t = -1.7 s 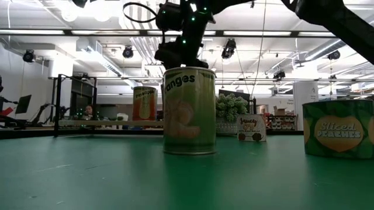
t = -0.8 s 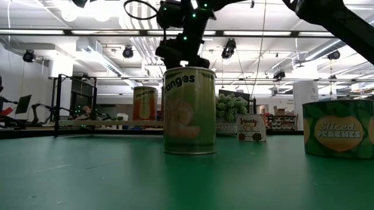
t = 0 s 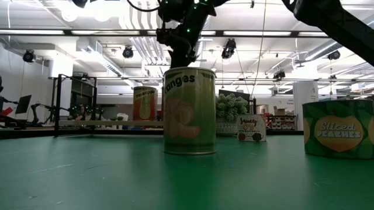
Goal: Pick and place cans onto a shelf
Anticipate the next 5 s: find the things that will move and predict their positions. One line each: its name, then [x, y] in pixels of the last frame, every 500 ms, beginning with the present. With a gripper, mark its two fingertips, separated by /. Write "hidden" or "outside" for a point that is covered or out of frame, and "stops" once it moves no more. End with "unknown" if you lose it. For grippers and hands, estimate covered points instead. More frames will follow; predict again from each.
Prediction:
robot's right gripper: [171, 80]/[172, 81] [168, 90]/[169, 90] [170, 91]/[170, 91] [174, 63]/[174, 63] [163, 33]/[163, 33] [177, 44]/[177, 44] [198, 49]/[198, 50] [197, 42]/[200, 61] [193, 47]/[195, 69] [194, 51]/[197, 71] [199, 83]/[200, 95]

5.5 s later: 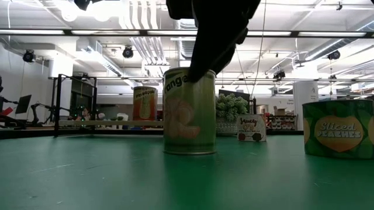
green oranges can: [189, 111] [177, 67] [171, 39] [177, 65] [180, 95] [181, 106] stops
robot's right gripper: [192, 80]/[195, 93] [191, 53]/[191, 69] [172, 19]/[172, 22] [178, 52]/[181, 54] [181, 87]/[181, 86] [180, 90]/[181, 89] [179, 83]/[180, 82] [180, 93]/[180, 93] [174, 92]/[174, 92] [174, 96]/[174, 96] [173, 96]/[173, 96]

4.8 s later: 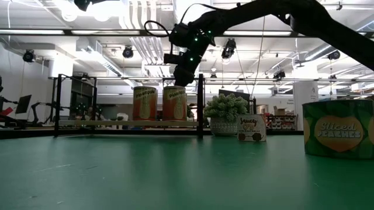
robot's left gripper: outside outside [129, 5]/[129, 5] [135, 47]/[135, 47] [148, 68]/[148, 68] [152, 88]/[152, 88] [151, 94]/[151, 94] [152, 93]/[152, 93] [153, 93]/[153, 93] [153, 90]/[153, 90] [159, 61]/[159, 61]
robot's right gripper: [174, 98]/[174, 98] [173, 94]/[173, 94] [175, 70]/[175, 70] [183, 53]/[183, 53] [202, 52]/[202, 52] [212, 39]/[212, 39] [213, 39]/[213, 39] stops

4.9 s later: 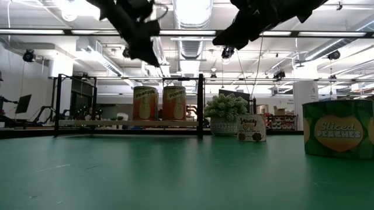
tall peaches can: hidden hidden hidden hidden hidden hidden hidden [57, 59] [84, 71] [96, 86] [88, 99]
robot's left gripper: [159, 66]/[159, 66] [132, 35]/[132, 35] [14, 12]/[14, 12] outside outside outside outside [48, 45]/[66, 31] [94, 54]/[104, 53] [95, 74]/[104, 76] [82, 87]/[92, 90]
robot's right gripper: [212, 42]/[212, 42] [214, 36]/[214, 36] [215, 30]/[215, 30] [211, 15]/[211, 15] [210, 15]/[210, 15] [210, 17]/[210, 17] [210, 17]/[210, 17] [211, 19]/[211, 19] [212, 23]/[212, 23] [213, 26]/[213, 26] [213, 26]/[213, 26]

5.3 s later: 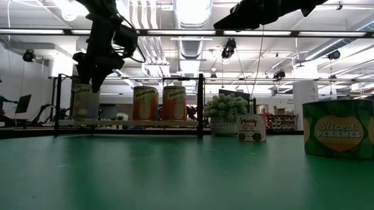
robot's left gripper: [84, 89]/[94, 92] [86, 85]/[96, 89] [91, 72]/[97, 74] [89, 89]/[89, 90] [91, 87]/[91, 87] [117, 62]/[117, 62] [141, 8]/[141, 8] [137, 3]/[137, 3] outside stops
robot's right gripper: [213, 26]/[213, 26] [214, 27]/[214, 27] [214, 27]/[214, 27] [214, 27]/[214, 27] [214, 27]/[214, 27] [214, 27]/[214, 27] [213, 26]/[213, 26] [254, 7]/[254, 7] outside outside outside

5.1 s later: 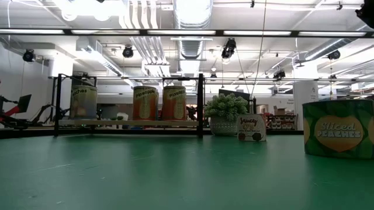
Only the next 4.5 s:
blue cherries can: hidden hidden hidden hidden [265, 26] [204, 31] [143, 37] [128, 58] [134, 87] [134, 116]
robot's right gripper: outside outside outside outside [264, 5]/[276, 23] [179, 13]/[189, 24] [140, 24]/[150, 32] [128, 40]/[135, 50] [139, 72]/[142, 81] [141, 82]/[145, 91]

